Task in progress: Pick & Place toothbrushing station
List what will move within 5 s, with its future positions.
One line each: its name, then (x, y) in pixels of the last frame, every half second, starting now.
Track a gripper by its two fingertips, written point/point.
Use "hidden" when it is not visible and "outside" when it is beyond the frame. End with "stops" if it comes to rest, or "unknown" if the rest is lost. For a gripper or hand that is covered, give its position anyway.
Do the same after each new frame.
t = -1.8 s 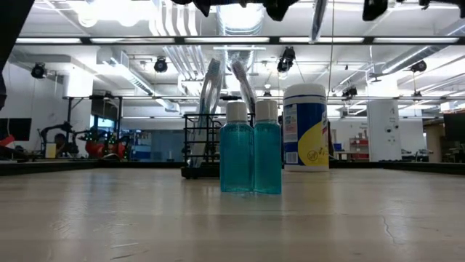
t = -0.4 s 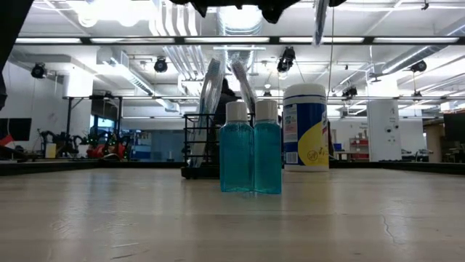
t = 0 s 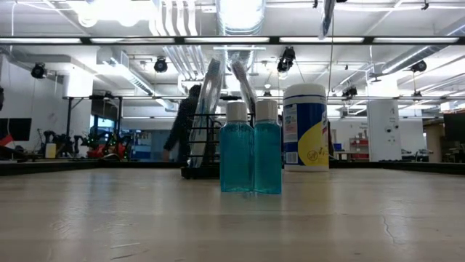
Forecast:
blue toothbrush in clear wrapper: (329, 6) (321, 7) (301, 22) (276, 52) (265, 83) (264, 92) (267, 103) (266, 108) stops
robot's left gripper: outside outside (116, 10)/(116, 10) (112, 24)/(112, 24) (108, 6)/(108, 5) outside outside (108, 2)/(108, 2) (111, 12)/(110, 12) (113, 15)/(112, 14) (114, 20)/(113, 19)
robot's right gripper: outside outside outside (270, 28)/(270, 28) (250, 61)/(250, 61) (250, 68)/(250, 68) (254, 78)/(254, 78) (244, 98)/(244, 98) (255, 68)/(253, 74) (268, 50)/(263, 61) (302, 3)/(298, 9)

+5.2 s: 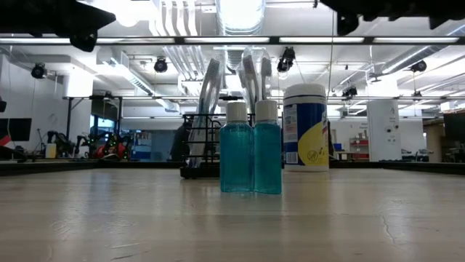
robot's left gripper: (115, 24)/(115, 24) (116, 27)/(116, 27) (123, 34)/(123, 34) (125, 41)/(125, 41) (128, 43)/(128, 43) (151, 23)/(150, 22) (185, 12)/outside (222, 56)/(215, 35) (226, 101)/(227, 92) (230, 125)/(233, 122) (239, 131)/(242, 130)
robot's right gripper: outside (352, 17)/(352, 17) (367, 30)/(367, 30) (367, 45)/(367, 45) stops

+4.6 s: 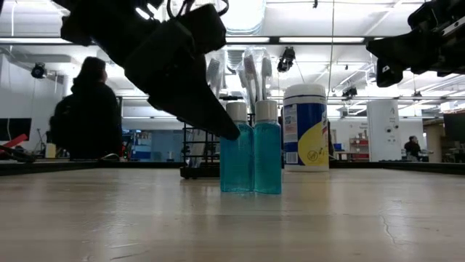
teal mouthwash bottle with white cap: (237, 148) (240, 141) (243, 134) (225, 104) (164, 28) (133, 28) (160, 29) (210, 46) (218, 65) (225, 84) (228, 102)
robot's left gripper: (231, 127)/(234, 125) (241, 129)/(244, 127) (245, 126)/(244, 126) (244, 69)/(243, 65) outside (132, 19)/(126, 13) (154, 17)/(150, 13) (225, 40)/(223, 43) (232, 68)/(230, 70) (228, 77)/(226, 80) (230, 96)/(228, 99)

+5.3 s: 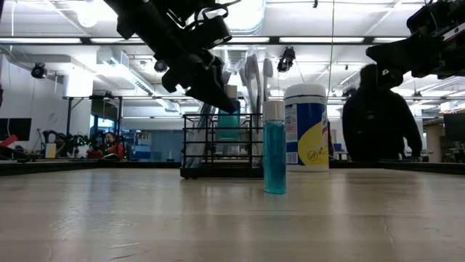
teal mouthwash bottle with white cap: (228, 114) (227, 115) (230, 110) (234, 94) (235, 98) (236, 107) (238, 116) (235, 143) stops
robot's left gripper: (231, 102)/(229, 104) (230, 104)/(227, 107) (233, 100)/(231, 101) (233, 78)/(235, 78) (235, 91)/(237, 90) (237, 108)/(240, 108) (237, 111)/(240, 111) (236, 113)/(240, 113) (233, 84)/(235, 83) outside outside

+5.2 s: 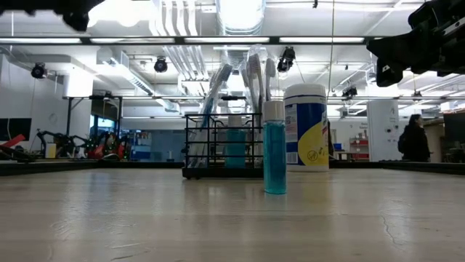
teal mouthwash bottle with white cap: (275, 148) (275, 148) (276, 148) (275, 148) (275, 148) (275, 148) (275, 148) (275, 148) (274, 148) (274, 141) (279, 21)
robot's left gripper: outside (109, 44)/(109, 44) (91, 55)/(90, 55) (108, 68)/(108, 68) (106, 71)/(106, 71) (104, 71)/(104, 71) (102, 75)/(102, 74) stops
robot's right gripper: (367, 45)/(367, 45) (368, 36)/(368, 36) (371, 25)/(371, 25) (371, 27)/(371, 27) (352, 31)/(350, 33) (300, 14)/(279, 27) (289, 84)/(261, 89) (281, 109)/(255, 113) (281, 112)/(262, 116) (274, 107)/(265, 110) outside

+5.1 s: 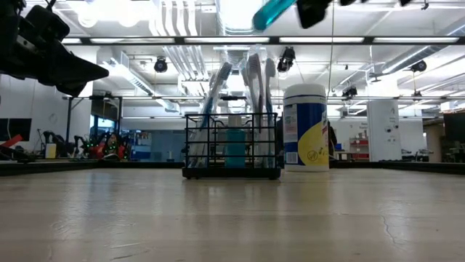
teal mouthwash bottle with white cap: (280, 5) (328, 7) (361, 13) (378, 21) (376, 19) (341, 8) (276, 7) (240, 32) (232, 55) (229, 73) (225, 91)
robot's right gripper: outside outside outside/(378, 4) (393, 9)/(382, 15) (394, 16)/(384, 23) outside outside outside (227, 41)/(220, 42) (224, 64)/(219, 64) (225, 70)/(219, 70)

